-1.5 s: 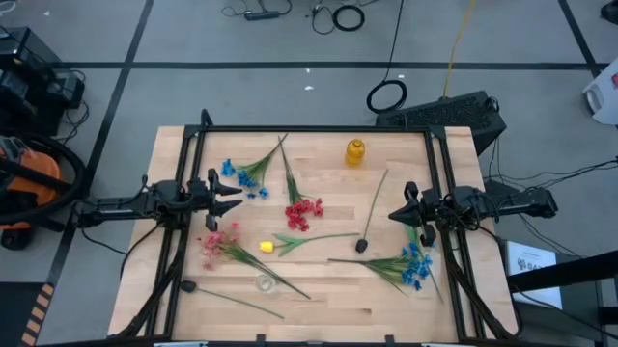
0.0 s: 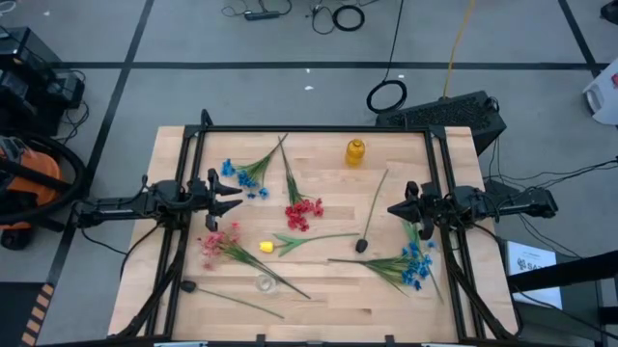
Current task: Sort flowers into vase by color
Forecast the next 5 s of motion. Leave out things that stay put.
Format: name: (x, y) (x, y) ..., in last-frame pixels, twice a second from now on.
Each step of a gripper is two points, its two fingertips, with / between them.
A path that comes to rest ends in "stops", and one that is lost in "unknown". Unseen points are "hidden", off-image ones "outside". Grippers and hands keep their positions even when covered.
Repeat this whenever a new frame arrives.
yellow tulip: (416, 243) (416, 243) (416, 243) (416, 243) (416, 243) (416, 243) (417, 243) (418, 242) (409, 239) (398, 235) (399, 234)
robot's right gripper: (387, 210)/(387, 210) (392, 193)/(392, 193) (396, 169)/(396, 169) (402, 187)/(402, 187) (404, 200)/(404, 200) (411, 223)/(412, 222) (411, 234)/(419, 230) (413, 240)/(420, 236) (398, 231)/(400, 230) (385, 221)/(390, 218) (390, 228)/(398, 222)

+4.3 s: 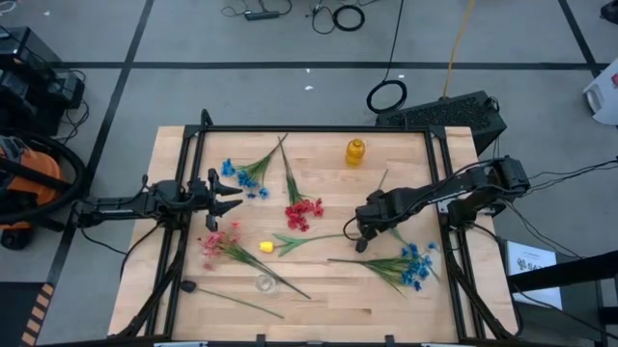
yellow tulip: (398, 235) (399, 234) (397, 229) (388, 205) (379, 180) (369, 126) (369, 99) (369, 105) (369, 117) (371, 120) (376, 119)
blue flower bunch: (395, 266) (395, 266) (394, 267) (387, 269) (381, 272) stops
robot's right gripper: (383, 222)/(387, 220) (389, 226)/(396, 221) (393, 235)/(401, 229) (395, 231)/(396, 231) (374, 184)/(374, 184) (360, 119)/(360, 119) (363, 98)/(363, 98) (362, 110)/(362, 110) (362, 122)/(364, 121) (358, 131)/(364, 126) (375, 140)/(381, 136)

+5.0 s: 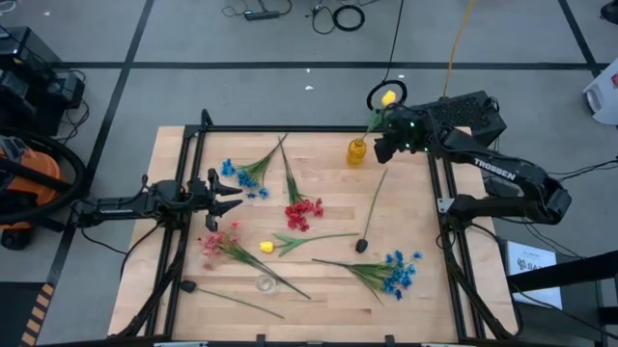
robot's left gripper: (242, 192)/(243, 202) (242, 192)/(243, 202) (242, 192)/(243, 202) (243, 193)/(242, 201) (242, 195)/(242, 202) (236, 186)/(239, 192) (244, 173)/(251, 176) (250, 167)/(258, 170) (249, 198)/(257, 199) (234, 225)/(243, 225) (229, 238)/(238, 238)
robot's right gripper: (375, 140)/(381, 136) (376, 163)/(382, 162) (372, 190)/(372, 190) (373, 195)/(373, 195) (371, 199)/(371, 199) (371, 199)/(371, 199) (373, 200)/(373, 200) (373, 201)/(373, 201) (372, 202)/(373, 202) stops

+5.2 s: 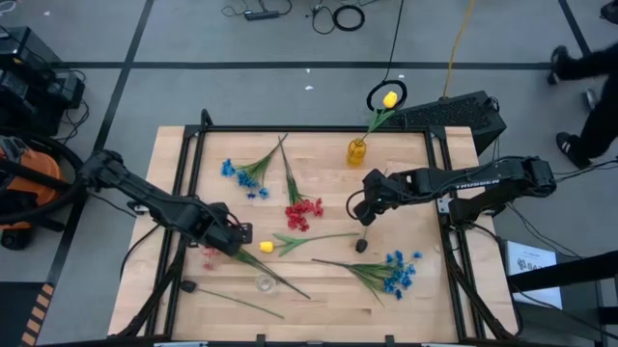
pink flower bunch: (238, 254) (238, 254) (238, 254) (240, 253) (244, 250) (247, 242) (240, 225) (242, 197) (253, 171) (268, 155) (276, 157)
clear glass vase: (266, 283) (266, 283) (266, 283) (266, 283) (263, 286) (250, 296) (231, 302) stops
robot's left gripper: (228, 241)/(238, 241) (229, 252)/(239, 250) (239, 265)/(249, 260) (242, 258)/(251, 254) (241, 257)/(250, 254) (243, 248)/(244, 248) (237, 226)/(238, 226) (243, 202)/(244, 202) (255, 172)/(256, 173) (279, 168)/(280, 169) (289, 176)/(289, 177)
robot's right gripper: (363, 201)/(363, 201) (363, 201)/(363, 201) (366, 202)/(366, 202) (366, 202)/(366, 202) (364, 202)/(364, 202) (359, 204)/(359, 204) (359, 204)/(359, 204) (360, 204)/(360, 204) (349, 212)/(349, 212) (320, 216)/(320, 216) (315, 202)/(315, 201)

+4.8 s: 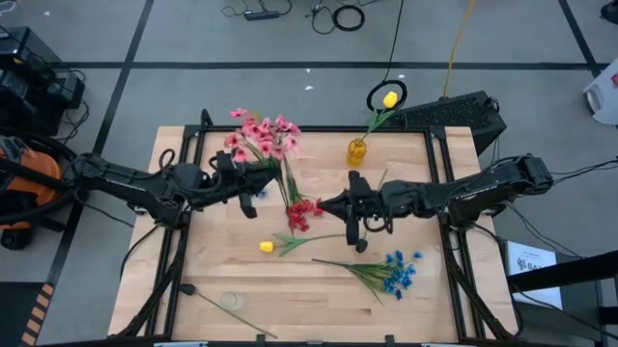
pink flower bunch: (270, 154) (283, 161) (288, 164) (290, 165) (300, 160) (313, 150) (327, 140) (356, 134) (390, 130) (391, 103) (390, 98)
robot's left gripper: (280, 168)/(281, 169) (298, 181)/(299, 182) (302, 176)/(303, 178) (305, 178)/(305, 179) (305, 178)/(305, 179) (305, 176)/(306, 184) (283, 159)/(286, 169) (263, 163)/(266, 173) (254, 168)/(256, 177) (254, 166)/(256, 175) (253, 164)/(256, 172)
robot's right gripper: (317, 205)/(317, 205) (314, 198)/(314, 195) (306, 200)/(306, 191) (293, 198)/(294, 190) (294, 191)/(294, 191) (295, 190)/(295, 190) (323, 170)/(323, 170) (365, 167)/(365, 167) (374, 152)/(374, 152) (372, 121)/(372, 121) (375, 111)/(375, 111)

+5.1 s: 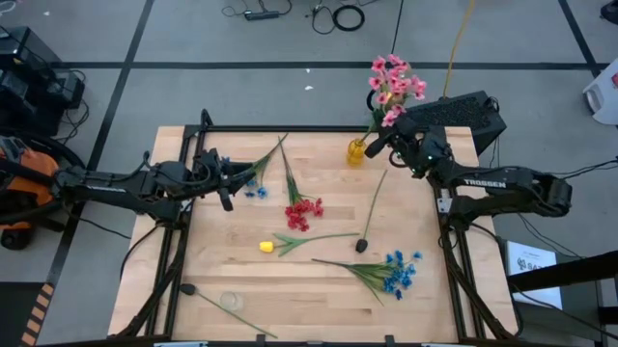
pink flower bunch: (390, 96) (368, 107) (367, 110) (366, 108) (365, 108) (365, 107) (362, 105) stops
robot's left gripper: (253, 164)/(256, 172) (253, 164)/(256, 172) (253, 164)/(256, 172) (253, 164)/(256, 172) (252, 164)/(256, 172) (253, 164)/(256, 172) (252, 174)/(256, 180) (256, 188)/(259, 195) (262, 203)/(267, 209) (230, 228)/(239, 227) (204, 264)/(215, 262)
robot's right gripper: (372, 112)/(372, 112) (357, 124)/(357, 124) (353, 128)/(356, 127) (355, 129)/(362, 125) (361, 150)/(367, 145) (356, 191)/(357, 191) (350, 207)/(350, 207) (337, 212)/(337, 212) (348, 221)/(348, 221) (356, 233)/(356, 233) (354, 233)/(354, 233)

